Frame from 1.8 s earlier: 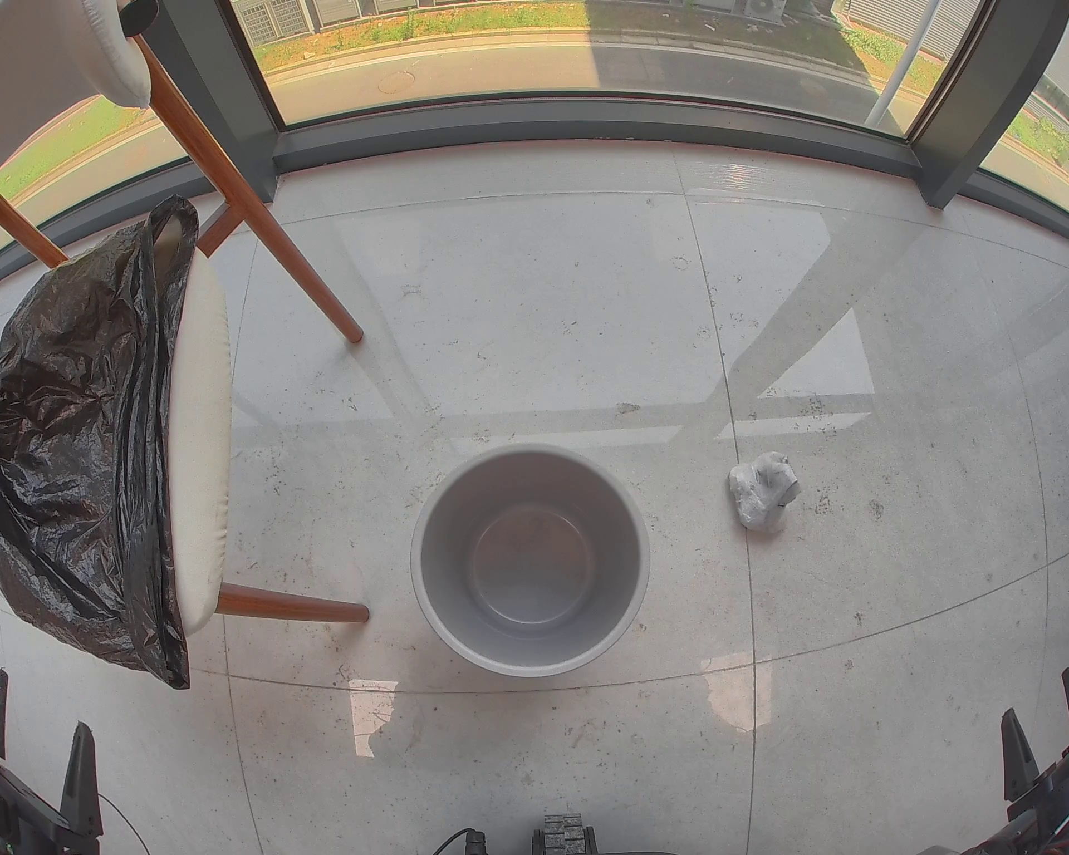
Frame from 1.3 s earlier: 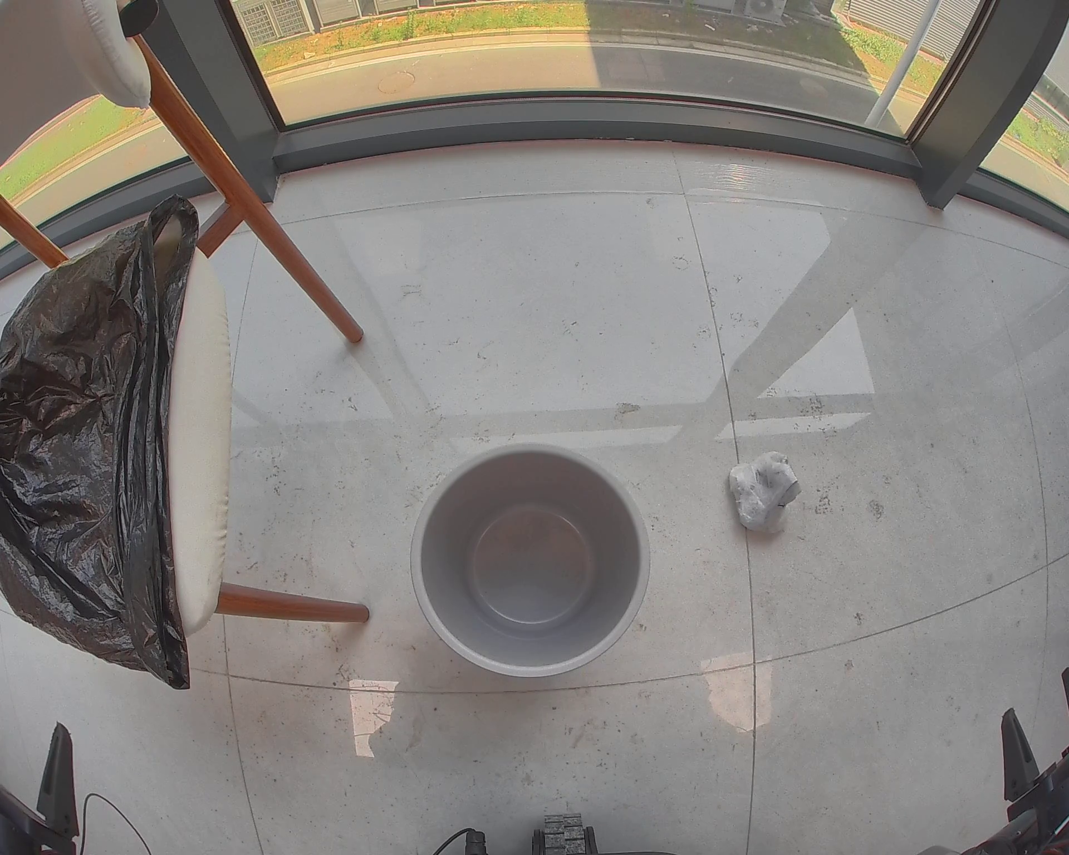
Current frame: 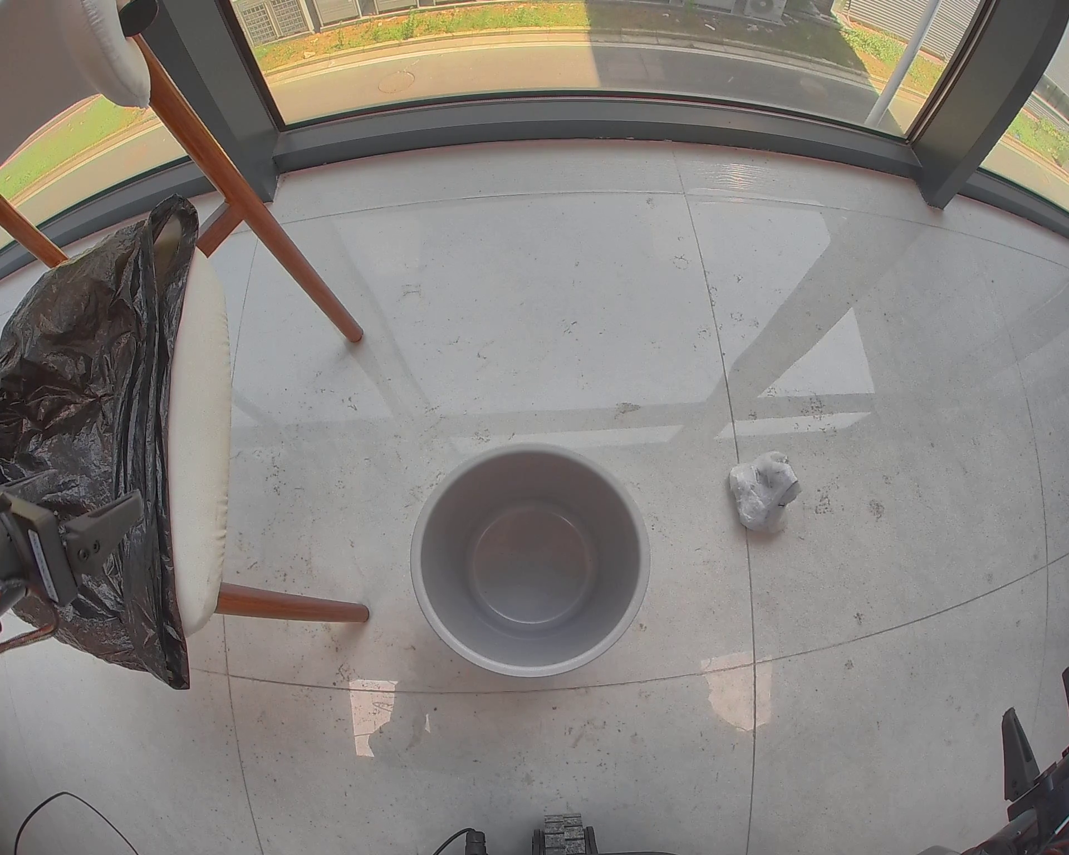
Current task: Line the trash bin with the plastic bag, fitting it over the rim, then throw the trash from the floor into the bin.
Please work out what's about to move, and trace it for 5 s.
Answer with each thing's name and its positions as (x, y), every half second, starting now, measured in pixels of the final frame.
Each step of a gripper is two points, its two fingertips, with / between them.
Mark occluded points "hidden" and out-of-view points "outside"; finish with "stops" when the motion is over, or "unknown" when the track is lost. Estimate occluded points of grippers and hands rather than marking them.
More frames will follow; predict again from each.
black plastic bag: (94, 448) (94, 448) (94, 448) (97, 451) (104, 458) (111, 465) (106, 478) (100, 479) (124, 421) (177, 403) (269, 429)
robot's left gripper: (53, 478)/(133, 497) (94, 429)/(175, 439) (107, 408)/(189, 414) (113, 409)/(180, 414) (144, 419)/(151, 419) (172, 414)/(177, 412) (177, 397)/(179, 392) (134, 379)/(130, 369) (44, 486)/(27, 476) (86, 582)/(65, 582) (353, 427)/(342, 420)

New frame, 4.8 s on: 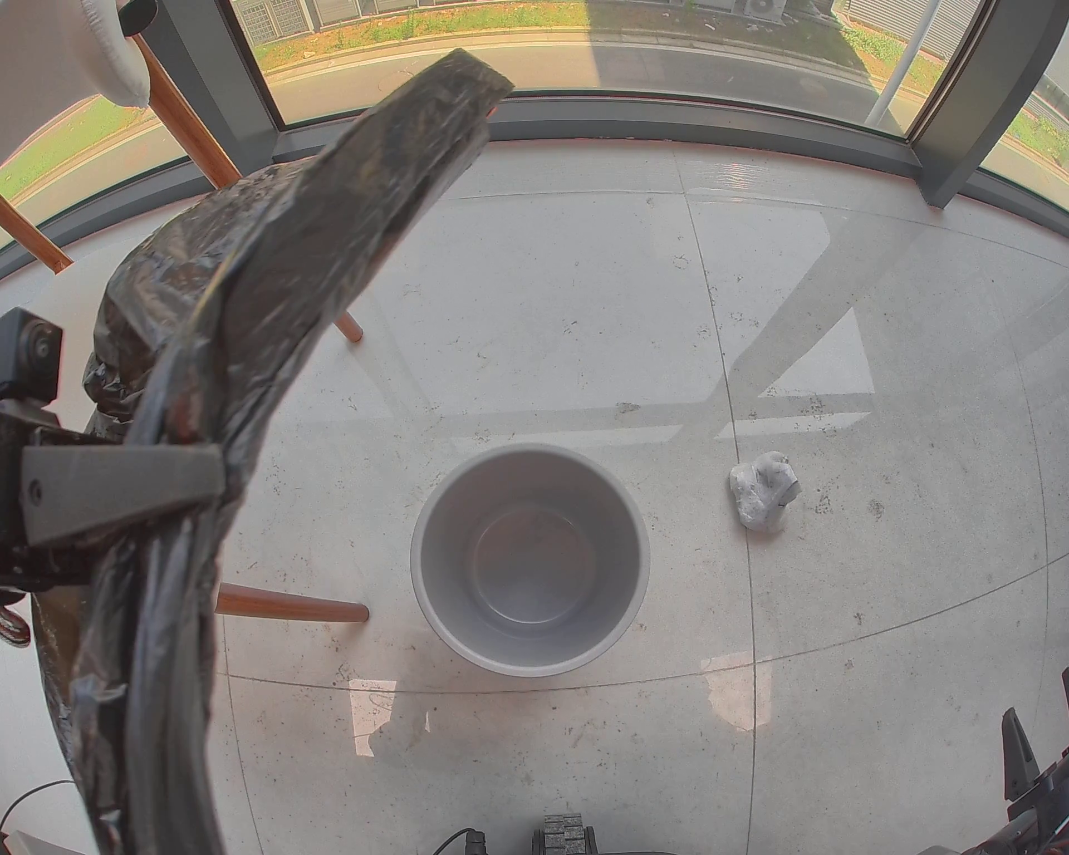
black plastic bag: (217, 409) (347, 459) (515, 509) (615, 534) (531, 601) (488, 584) (449, 553) (403, 538) (365, 539) (392, 558) (454, 564)
robot's left gripper: (229, 450)/(213, 446) (466, 411)/(459, 402) (699, 493)/(702, 487) (689, 477)/(690, 473) (557, 475)/(556, 472) (478, 432)/(475, 429) (397, 408)/(394, 405) (356, 393)/(351, 388) (335, 403)/(331, 399) (385, 453)/(381, 451) (459, 451)/(456, 450)

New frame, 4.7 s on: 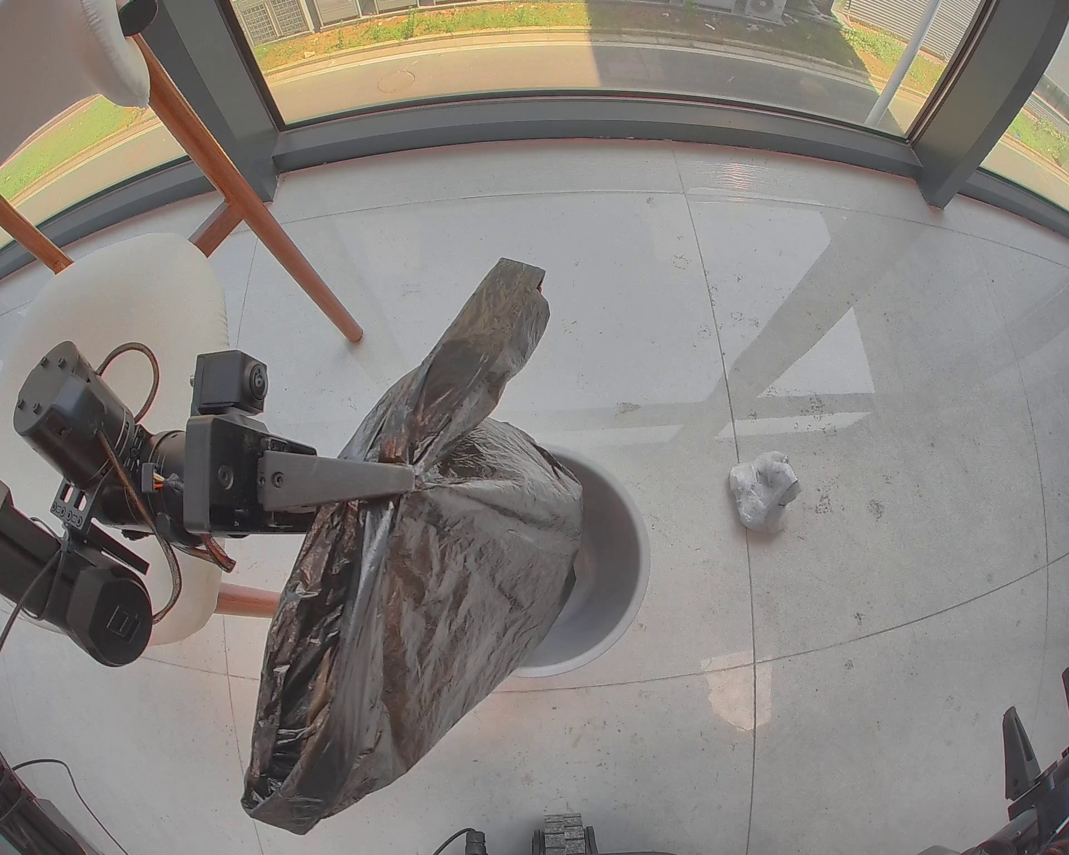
black plastic bag: (418, 564) (478, 564) (506, 551) (511, 562) (511, 581) (513, 582) (516, 573) (518, 571) (518, 579) (518, 588) (522, 591)
robot's left gripper: (415, 464)/(411, 462) (471, 441)/(470, 439) (500, 440)/(502, 437) (520, 489)/(525, 489) (554, 548)/(560, 550) (522, 614)/(528, 621) (531, 601)/(537, 608) (543, 632)/(549, 639) (540, 656)/(546, 663) (537, 650)/(543, 657) (538, 647)/(544, 654)
robot's right gripper: (1009, 713)/(1064, 677) (1009, 713)/(1064, 677) (1009, 713)/(1064, 677) (1010, 713)/(1064, 677) (1008, 715)/(1063, 678) (1019, 706)/outside (1017, 626)/(1042, 603) (811, 552)/(853, 564) (591, 530)/(667, 553) (581, 541)/(658, 562) (599, 526)/(610, 529)

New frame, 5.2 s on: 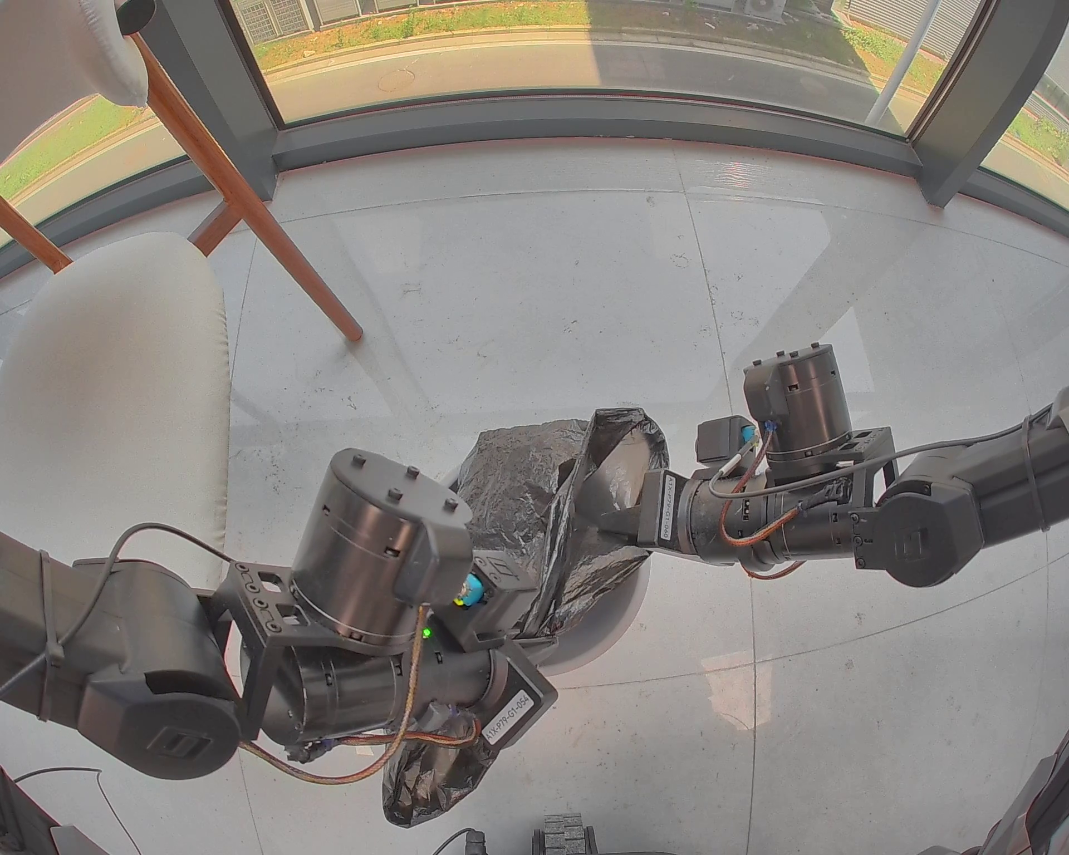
black plastic bag: (524, 591) (559, 563) (578, 551) (583, 556) (585, 554) (583, 553) (578, 558) (573, 562) (559, 553) (552, 530) (546, 516)
robot's left gripper: (540, 634)/(547, 640) (575, 582)/(611, 612) (550, 566)/(642, 634) (592, 552)/(684, 616) (583, 537)/(673, 597) (593, 541)/(678, 597) (625, 557)/(629, 559) (577, 540)/(581, 543) (474, 480)/(479, 483) (444, 403)/(448, 405) (446, 381)/(450, 383)
robot's right gripper: (604, 529)/(607, 530) (645, 479)/(648, 480) (657, 482)/(659, 482) (658, 489)/(661, 490) (652, 488)/(655, 488) (652, 484)/(655, 485) (656, 486)/(659, 487) (658, 493)/(661, 493) (661, 494)/(664, 494) (654, 451)/(657, 451) (610, 442)/(667, 444)

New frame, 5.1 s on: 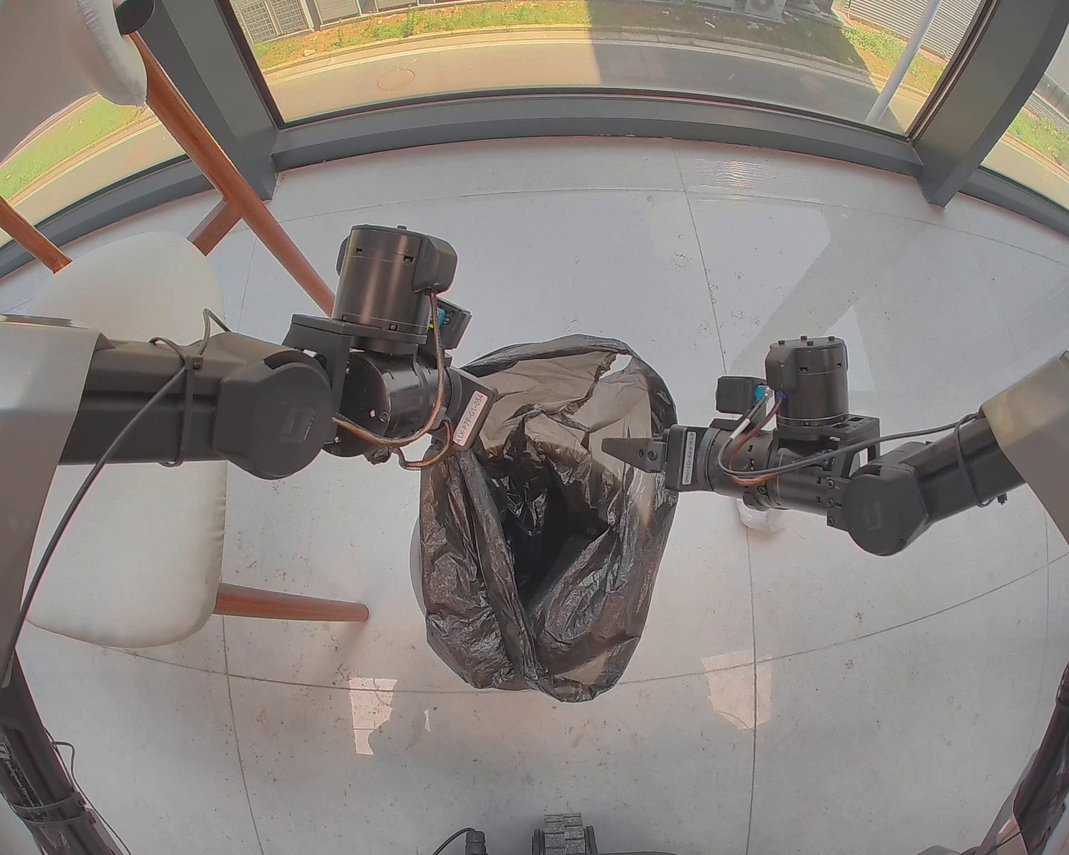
black plastic bag: (545, 516) (536, 521) (534, 521) (534, 526) (534, 526) (536, 526) (531, 518) (524, 508) (521, 504) (516, 510) (524, 535)
robot's left gripper: (446, 381)/(450, 384) (429, 398)/(434, 400) (428, 400)/(433, 402) (388, 387)/(472, 437) (433, 502)/(526, 556) (474, 540)/(491, 550) (430, 523)/(433, 525) (390, 508)/(393, 510) (388, 488)/(391, 490) (373, 496)/(376, 497) (360, 531)/(364, 532)
robot's right gripper: (606, 450)/(673, 453) (633, 558)/(697, 550) (620, 540)/(684, 532) (628, 537)/(692, 530) (630, 534)/(695, 527) (626, 525)/(691, 519) (627, 524)/(692, 517) (594, 536)/(661, 540) (547, 560)/(615, 564) (589, 565)/(592, 565) (635, 604)/(638, 604)

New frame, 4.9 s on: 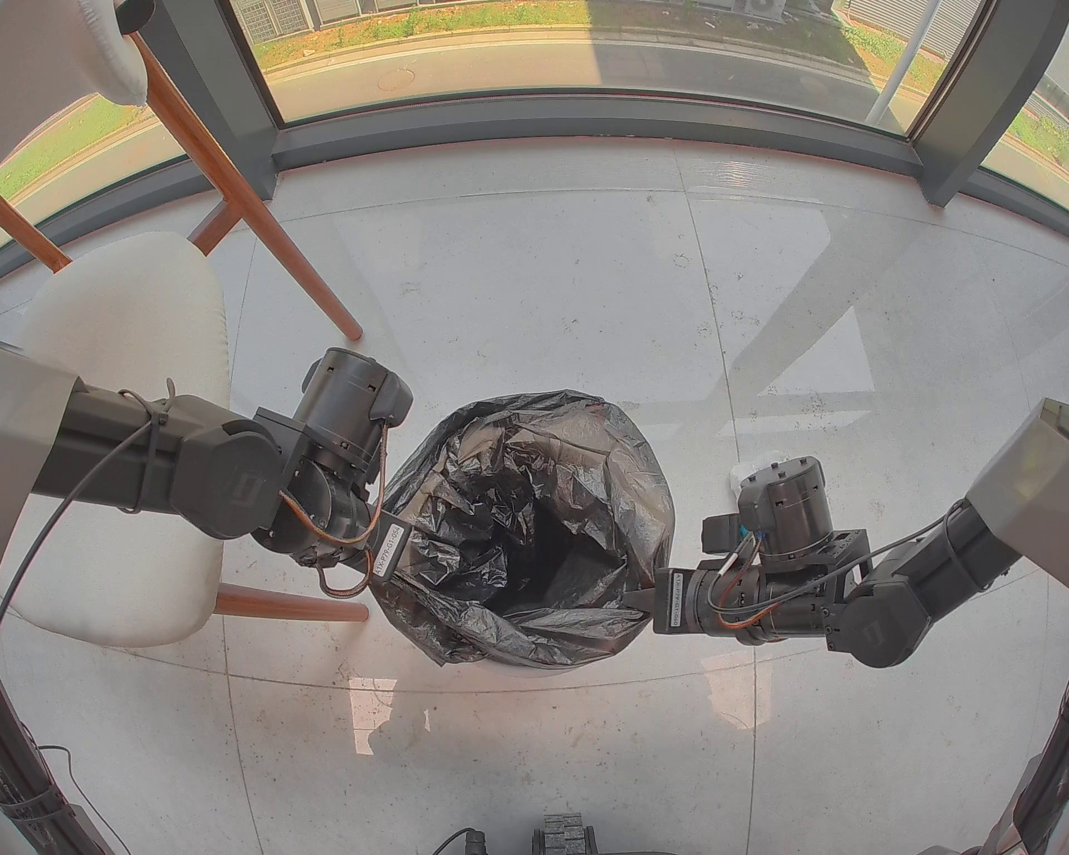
black plastic bag: (523, 531) (528, 549) (525, 554) (521, 559) (514, 561) stops
robot's left gripper: (357, 531)/(360, 533) (373, 569)/(377, 572) (367, 583)/(377, 590) (321, 581)/(407, 639) (298, 595)/(383, 652) (275, 513)/(361, 556) (282, 499)/(365, 536) (297, 497)/(385, 536) (346, 455)/(447, 498) (373, 401)/(482, 449) (352, 312)/(471, 346)
robot's right gripper: (627, 604)/(631, 604) (647, 625)/(666, 624) (649, 607)/(717, 603) (743, 532)/(802, 546) (778, 506)/(833, 526) (798, 471)/(851, 491) (805, 446)/(857, 468) (813, 439)/(864, 453) (787, 453)/(837, 459) (747, 474)/(796, 475) (767, 491)/(771, 491)

